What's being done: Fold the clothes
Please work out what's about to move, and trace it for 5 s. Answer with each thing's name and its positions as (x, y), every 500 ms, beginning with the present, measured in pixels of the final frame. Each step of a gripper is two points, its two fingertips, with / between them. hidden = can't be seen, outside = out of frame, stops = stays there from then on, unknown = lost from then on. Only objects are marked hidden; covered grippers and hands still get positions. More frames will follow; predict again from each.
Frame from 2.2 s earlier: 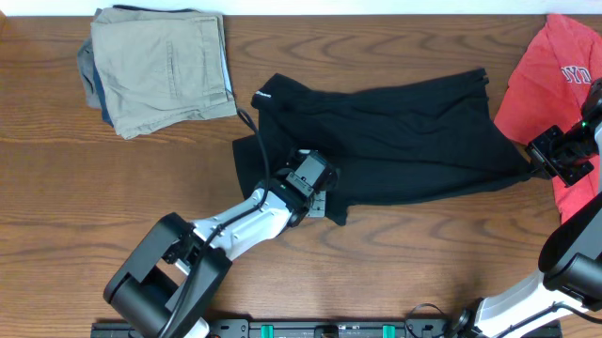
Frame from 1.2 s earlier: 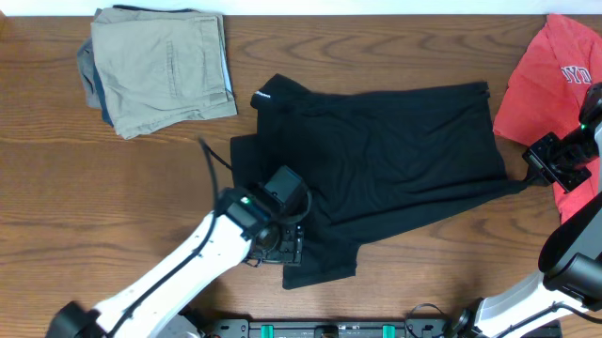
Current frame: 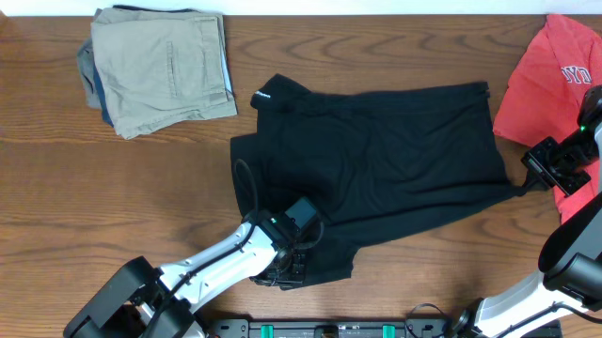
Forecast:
black t-shirt: (361, 169) (357, 181) (354, 201) (361, 196) (368, 192) (369, 188) (367, 185) stops
robot's left gripper: (286, 280)/(288, 280) (271, 292)/(272, 292) (244, 316)/(245, 315) (237, 300)/(238, 299) (249, 237)/(251, 237) (262, 213)/(263, 213) (251, 187)/(252, 187) (250, 182)/(262, 178) (242, 162)/(277, 156) (282, 154)/(313, 149) (297, 137)/(326, 127)
robot's right gripper: (527, 189)/(527, 189) (534, 193)/(534, 193) (549, 215)/(549, 215) (546, 228)/(546, 228) (535, 221)/(535, 221) (551, 208)/(551, 208) (542, 204)/(542, 204) (523, 190)/(525, 193) (508, 147)/(544, 182) (463, 143)/(500, 168) (453, 143)/(491, 166)

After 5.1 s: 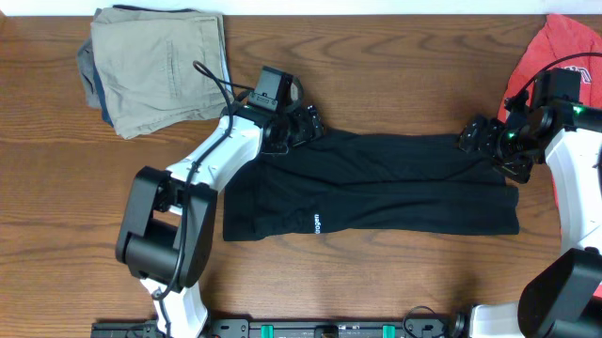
black t-shirt: (365, 183) (365, 183) (365, 183) (365, 183) (365, 183) (364, 184) (363, 185) (360, 190) (357, 201) stops
robot's left gripper: (296, 140)/(325, 128) (303, 134)/(321, 124) (307, 132)/(317, 127) (310, 134)/(311, 134) (309, 138)/(309, 137) (309, 138)/(309, 137) (307, 139)/(308, 139) (293, 159)/(294, 159) (266, 203)/(268, 202) (268, 211)/(275, 210) (257, 205)/(293, 201)
robot's right gripper: (454, 144)/(492, 166) (458, 144)/(497, 167) (458, 148)/(498, 170) (466, 122)/(505, 145) (471, 134)/(505, 157) (483, 142)/(496, 151) (500, 152)/(500, 152) (522, 144)/(522, 144) (516, 163)/(516, 163) (540, 179)/(540, 179) (530, 182)/(552, 202)

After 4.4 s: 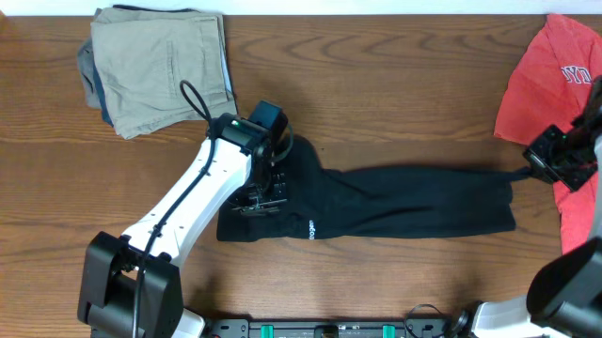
black t-shirt: (357, 202) (357, 202) (357, 202) (357, 202) (357, 202) (358, 202) (359, 204) (359, 205) (360, 205) (359, 206) (345, 207)
robot's left gripper: (268, 211)/(274, 210) (259, 208)/(288, 205) (255, 175)/(294, 174) (255, 170)/(290, 176) (265, 177)/(289, 182) (272, 185)/(276, 186) (259, 206)/(264, 206) (240, 222)/(258, 222) (272, 202)/(273, 202) (285, 219)/(286, 219) (251, 226)/(252, 226)
robot's right gripper: (536, 175)/(536, 175) (537, 186)/(542, 191) (514, 179)/(554, 216) (504, 175)/(544, 211) (497, 169)/(538, 203) (495, 171)/(536, 204) (482, 184)/(519, 216) (477, 186)/(514, 217) (478, 190)/(478, 190) (464, 204)/(464, 204) (466, 215)/(466, 215)

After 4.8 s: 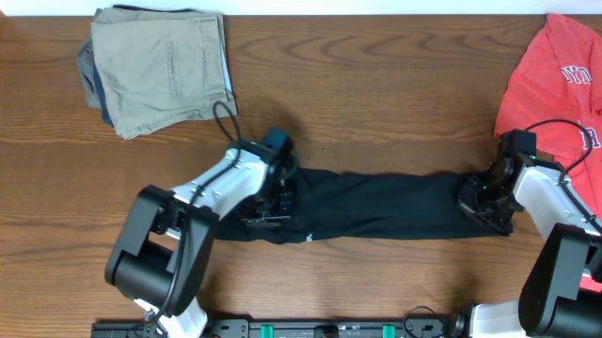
black t-shirt: (358, 207) (326, 208) (293, 209) (290, 210) (288, 210) (290, 210) (290, 210) (290, 210) (290, 210) (290, 210) (303, 209)
robot's left gripper: (274, 225)/(275, 225) (230, 227)/(230, 226) (200, 231)/(201, 231) (192, 234)/(193, 234) (192, 234)/(193, 234) (192, 234)/(193, 234) (190, 223)/(191, 222) (162, 229)/(204, 206) stops
robot's right gripper: (465, 213)/(465, 213) (458, 212)/(458, 212) (458, 212)/(458, 212) (440, 190)/(440, 190) (399, 201)/(399, 201) (412, 202)/(412, 202) (447, 205)/(447, 205) (464, 182)/(508, 207) (427, 202)/(462, 224) (416, 217)/(430, 228) (436, 230)/(436, 230)

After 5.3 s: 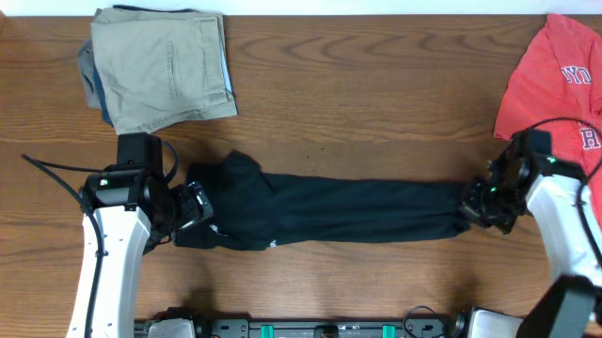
black t-shirt: (312, 208) (310, 207) (299, 207) (296, 207) stops
robot's right gripper: (462, 213)/(462, 213) (436, 194)/(436, 194) (388, 197)/(388, 197) (356, 206)/(356, 206) (343, 215)/(363, 217) (365, 194)/(366, 194) (344, 227)/(344, 227) (366, 190)/(372, 192) (360, 183)/(367, 184) (386, 172)/(400, 175) (382, 204)/(400, 207)

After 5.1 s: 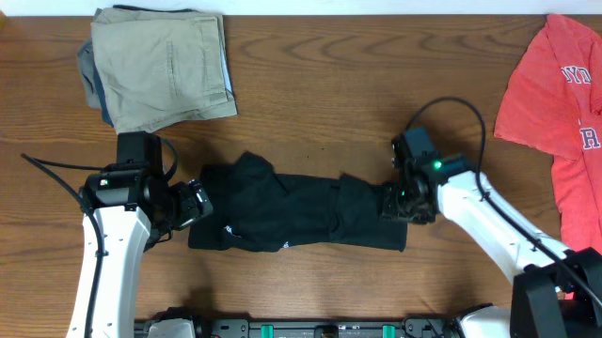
black t-shirt: (294, 210) (294, 210) (294, 210) (294, 210) (294, 210) (296, 210) (300, 211) (302, 213) (318, 213) (321, 214) (296, 213)
robot's left gripper: (161, 230)/(205, 207) (162, 231)/(205, 208) (157, 211)/(197, 186) (181, 205)/(211, 184) (196, 205)/(222, 185) (210, 208)/(231, 194) (216, 217)/(222, 213) (216, 221)/(240, 204) (237, 217)/(257, 207) (243, 217)/(243, 217) (190, 210)/(191, 209)
robot's right gripper: (379, 213)/(398, 216) (385, 219)/(407, 225) (425, 180)/(467, 201) (439, 185)/(481, 208) stops

